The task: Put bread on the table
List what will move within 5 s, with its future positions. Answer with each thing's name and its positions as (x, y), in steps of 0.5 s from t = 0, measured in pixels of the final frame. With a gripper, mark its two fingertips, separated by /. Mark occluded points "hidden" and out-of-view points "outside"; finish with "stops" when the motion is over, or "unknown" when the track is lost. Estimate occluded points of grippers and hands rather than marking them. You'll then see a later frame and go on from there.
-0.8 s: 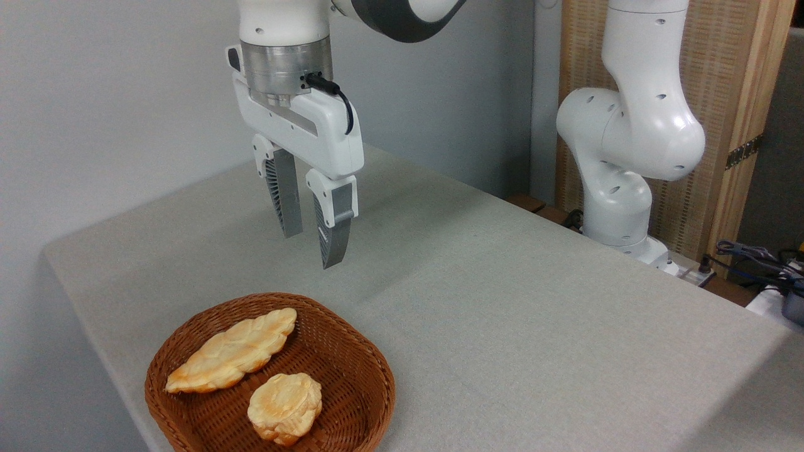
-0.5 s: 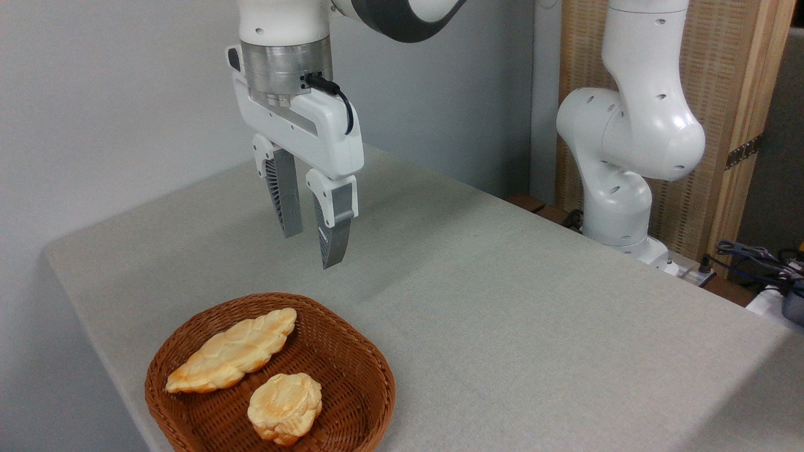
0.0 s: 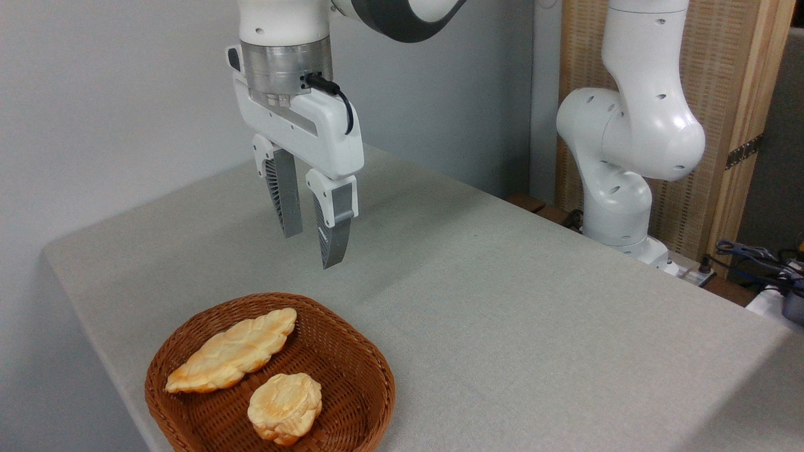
round bread roll: (285, 408) (285, 408) (285, 408) (285, 408) (285, 408) (285, 408) (285, 409) (285, 410) (284, 411) (286, 396) (316, 338)
robot gripper: (293, 234)/(332, 265) (293, 234)/(332, 265) (293, 234)/(332, 265) (274, 244)/(312, 276) (270, 292)/(308, 327) (271, 350)/(310, 387) (274, 379)/(313, 416) (279, 386)/(315, 422) (281, 389)/(311, 419) (285, 376)/(306, 396) (308, 312)/(335, 334)

